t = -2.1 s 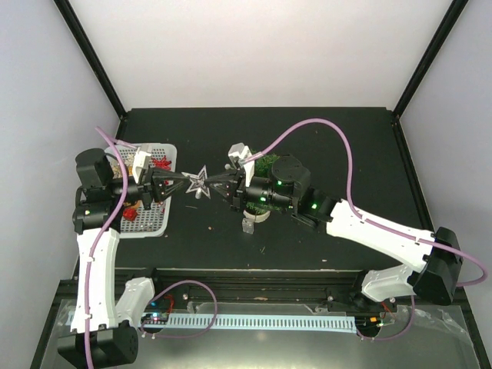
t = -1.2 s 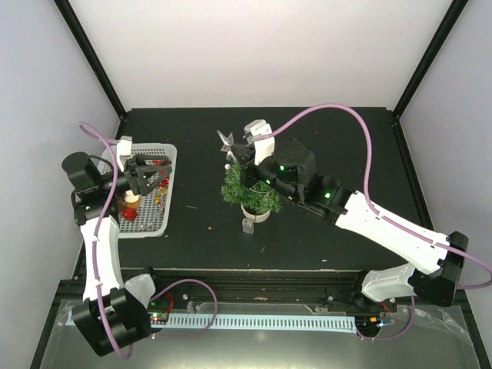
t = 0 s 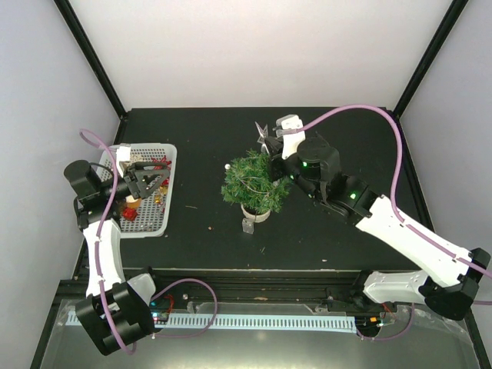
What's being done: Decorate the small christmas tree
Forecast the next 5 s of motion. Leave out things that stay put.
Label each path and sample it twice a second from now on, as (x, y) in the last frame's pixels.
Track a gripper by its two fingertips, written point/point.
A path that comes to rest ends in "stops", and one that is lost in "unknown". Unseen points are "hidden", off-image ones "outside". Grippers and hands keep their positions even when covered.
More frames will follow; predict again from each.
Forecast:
silver star topper: (263, 137) (260, 141) (259, 147) stops
left gripper: (168, 164)/(169, 172) (168, 164)/(169, 172) (168, 164)/(169, 172) (168, 164)/(169, 172) (168, 164)/(169, 172) (168, 163)/(169, 171) (166, 159)/(166, 165) (161, 163)/(161, 168) (154, 171)/(153, 177) (152, 182)/(149, 188) (158, 187)/(154, 193)
right gripper: (266, 138)/(264, 143) (263, 144)/(261, 148) (261, 149)/(260, 153) (261, 150)/(259, 154) (261, 152)/(260, 156) (265, 156)/(258, 163) (274, 171)/(272, 182) (275, 185)/(275, 195) (274, 193)/(275, 204) (274, 200)/(276, 211) (281, 201)/(284, 214)

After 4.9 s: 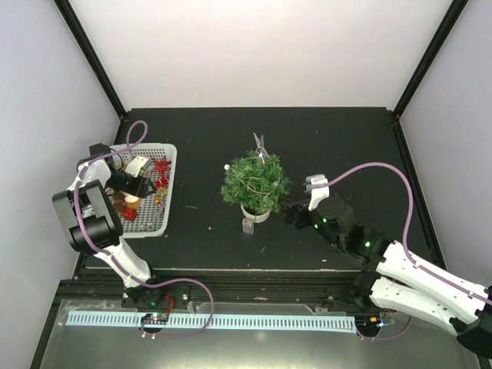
gold bell ornament: (163, 190) (163, 190) (162, 188) (160, 187) (160, 187) (160, 187) (160, 187) (160, 188) (159, 188) (159, 188) (157, 181)
left gripper: (157, 187)/(153, 193) (164, 185)/(160, 192) (160, 184)/(158, 188) (156, 174)/(153, 179) (160, 180)/(156, 187) (162, 185)/(158, 192) (160, 184)/(158, 190) (155, 175)/(152, 180) (161, 184)/(157, 192) (162, 186)/(159, 192) (158, 177)/(155, 182)

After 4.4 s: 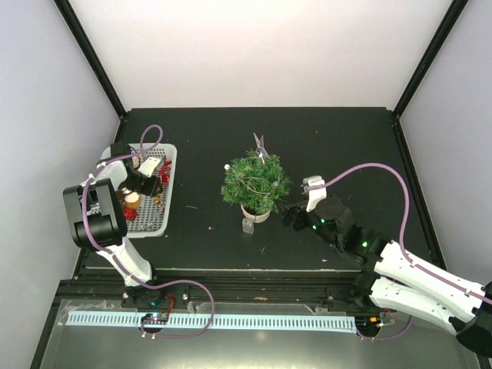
gold bell ornament: (159, 188) (157, 182) (155, 176) (170, 179) (194, 191) (219, 202) (232, 205) (233, 201) (231, 196) (230, 192) (229, 190)
left gripper: (163, 188)/(159, 193) (158, 178)/(155, 184) (154, 169)/(151, 174) (168, 172)/(165, 177) (193, 183)/(191, 187) (219, 194)/(216, 197) (231, 195)/(228, 199) (232, 191)/(229, 194) (232, 186)/(229, 190) (232, 182)/(229, 186) (232, 180)/(229, 184)
right gripper: (278, 204)/(282, 218) (278, 206)/(282, 220) (278, 209)/(283, 223) (277, 213)/(283, 227) (276, 216)/(282, 230) (275, 218)/(282, 233) (274, 219)/(282, 233) stops

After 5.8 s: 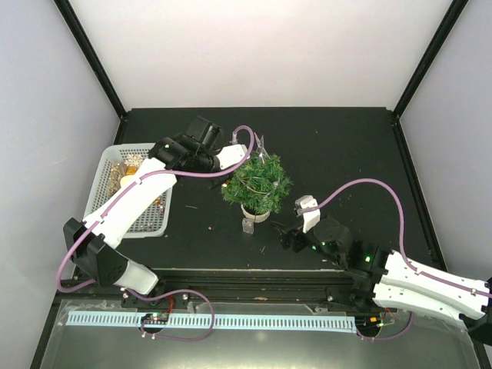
gold bell ornament: (225, 184) (227, 187) hidden hidden (226, 188) (226, 188) (226, 187) (226, 180) (225, 173) stops
red gift box ornament: hidden hidden hidden hidden hidden (130, 214) (130, 214) (131, 214) (131, 214) (133, 214) (132, 205)
left gripper: (230, 175)/(227, 179) (232, 179)/(228, 184) (234, 182)/(228, 191) (230, 180)/(223, 190) (205, 179)/(195, 191) (163, 183)/(154, 198) (157, 192)/(149, 207) (149, 199)/(142, 213) (140, 206)/(134, 219) (141, 209)/(135, 219) (138, 201)/(133, 210)
right gripper: (271, 222)/(280, 236) (271, 222)/(280, 236) (271, 222)/(280, 236) (272, 222)/(280, 236) (274, 220)/(281, 234) (279, 217)/(284, 233) (273, 224)/(277, 239) (258, 230)/(262, 246) (242, 237)/(247, 252) (239, 240)/(248, 252) (241, 238)/(253, 252)

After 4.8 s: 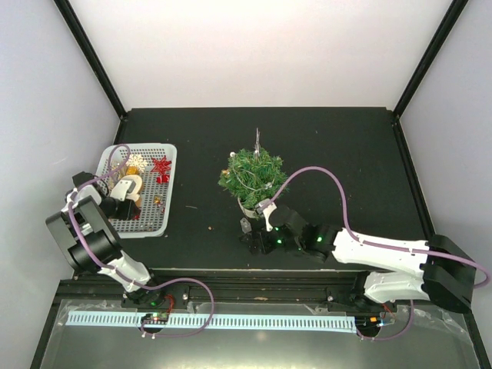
red gift box ornament: (135, 214) (129, 186) (169, 182) (198, 201) (199, 215) (198, 222) (195, 225) (194, 227) (198, 228) (201, 228) (238, 208)
left gripper: (141, 210)/(136, 218) (135, 182)/(130, 191) (174, 178)/(172, 186) (201, 196)/(199, 205) (202, 209)/(200, 219) (201, 216)/(199, 227) (197, 219)/(196, 230) (195, 220)/(194, 233) (196, 214)/(197, 236) (196, 209)/(200, 239) (197, 209)/(200, 232)
right gripper: (239, 238)/(251, 251) (245, 237)/(258, 252) (229, 227)/(240, 238) (214, 223)/(219, 228) (208, 222)/(209, 226) (204, 221)/(204, 226) (199, 221)/(201, 230) (197, 222)/(199, 233) (200, 223)/(202, 231) (203, 224)/(205, 230) (239, 204)/(239, 209)

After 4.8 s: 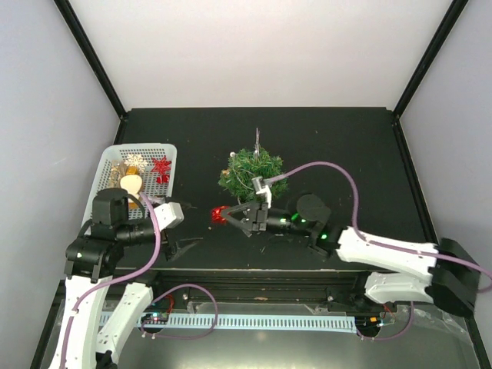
red gift box ornament: (220, 215) (265, 196) (273, 180) (270, 176) (267, 173) (267, 171) (268, 171) (267, 172) (266, 173) stops
left gripper: (196, 207)/(202, 239) (199, 212)/(197, 221) (197, 208)/(192, 215) stops
right gripper: (221, 211)/(222, 216) (267, 192)/(265, 198) (276, 177)/(274, 183) (272, 173)/(269, 179) (267, 169)/(265, 174) (265, 168)/(263, 173) (265, 168)/(263, 174) (264, 168)/(261, 174) (262, 169)/(260, 175) (262, 169)/(261, 176) (265, 169)/(266, 179)

